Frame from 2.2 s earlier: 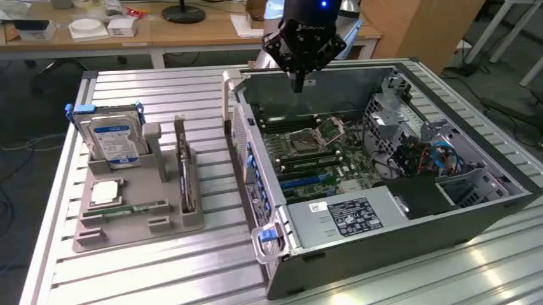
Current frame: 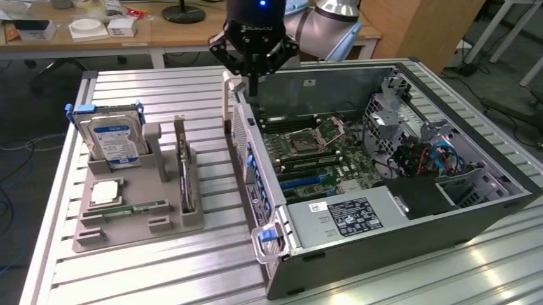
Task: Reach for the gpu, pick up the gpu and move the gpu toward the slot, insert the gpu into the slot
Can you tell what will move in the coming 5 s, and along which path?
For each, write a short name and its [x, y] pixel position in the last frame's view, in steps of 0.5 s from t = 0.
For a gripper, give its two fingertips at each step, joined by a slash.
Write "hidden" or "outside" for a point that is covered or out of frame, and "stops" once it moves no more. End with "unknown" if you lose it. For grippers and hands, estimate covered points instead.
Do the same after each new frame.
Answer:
gripper: [252, 96]/[252, 96] [240, 97]/[240, 97] [229, 99]/[228, 99] [218, 100]/[218, 100] [207, 101]/[207, 101] [197, 102]/[197, 102] [186, 103]/[186, 103] [175, 105]/[175, 105] [164, 106]/[164, 106] stops

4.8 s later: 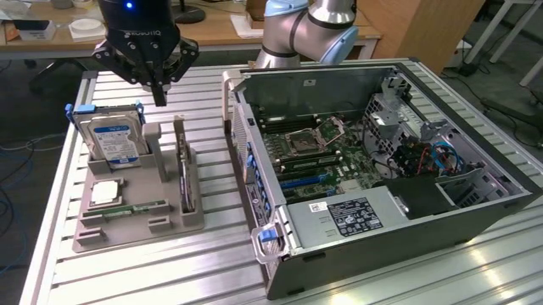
gripper: [162, 106]/[162, 106] [162, 106]/[162, 106] [162, 106]/[162, 106] [167, 106]/[157, 107] [175, 105]/[149, 107] [179, 104]/[143, 107] [179, 106]/[141, 110] [180, 113]/[143, 117] [182, 120]/[144, 124] [183, 124]/[146, 128] [184, 128]/[148, 133]

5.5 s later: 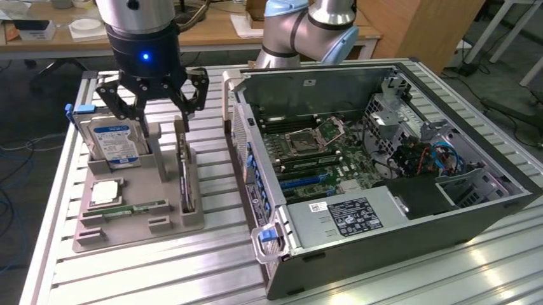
gripper: [186, 133]/[150, 137] [187, 137]/[152, 142] [191, 141]/[156, 146] [193, 145]/[159, 150] [193, 148]/[160, 153] [194, 152]/[161, 157] [195, 156]/[162, 161] [195, 159]/[163, 165] [196, 163]/[164, 168] [196, 166]/[165, 172] [197, 170]/[166, 175]

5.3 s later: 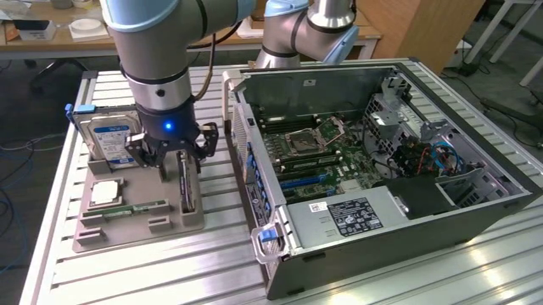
gripper: [197, 172]/[167, 177] [198, 175]/[168, 180] [199, 176]/[169, 182] [199, 176]/[169, 182] [197, 177]/[171, 182] [194, 178]/[174, 182] [191, 179]/[177, 181] stops

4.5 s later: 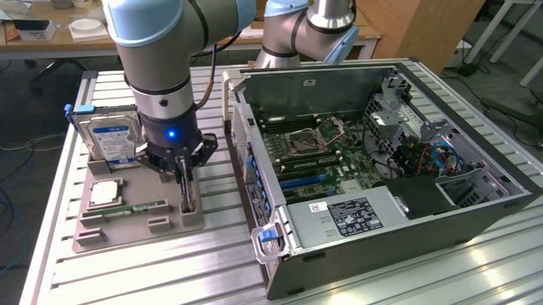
graphics card: [184, 167] [184, 167] [184, 166] [183, 163] [182, 156] [180, 148] [178, 140] [176, 131] [174, 122] [172, 112] [169, 100]
gripper: [190, 180]/[181, 181] [190, 180]/[181, 181] [190, 180]/[181, 181] [189, 175]/[180, 177] [188, 167]/[178, 169] [186, 159]/[177, 161] [185, 150]/[175, 152] [183, 141]/[173, 142] [182, 131]/[171, 132] [180, 120]/[168, 122] [177, 106]/[166, 107]

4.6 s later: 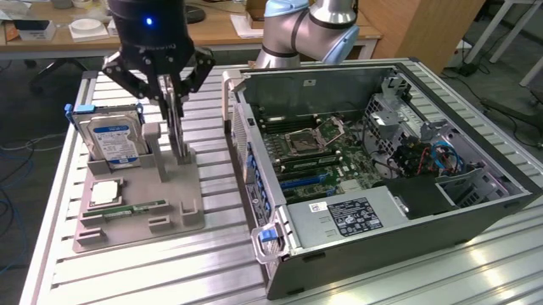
graphics card: [171, 109] [169, 97] [168, 89] [183, 88] [195, 88] [205, 87] [220, 87] [235, 88] [249, 88] [265, 90] [279, 91]
gripper: [179, 118]/[168, 119] [177, 104]/[165, 105] [176, 95]/[164, 96] [190, 95]/[178, 96] [201, 94]/[189, 96] [209, 94]/[198, 95] [223, 93]/[212, 95] [235, 93]/[224, 94] [250, 93]/[239, 95] [263, 94]/[253, 95] [277, 94]/[267, 95]

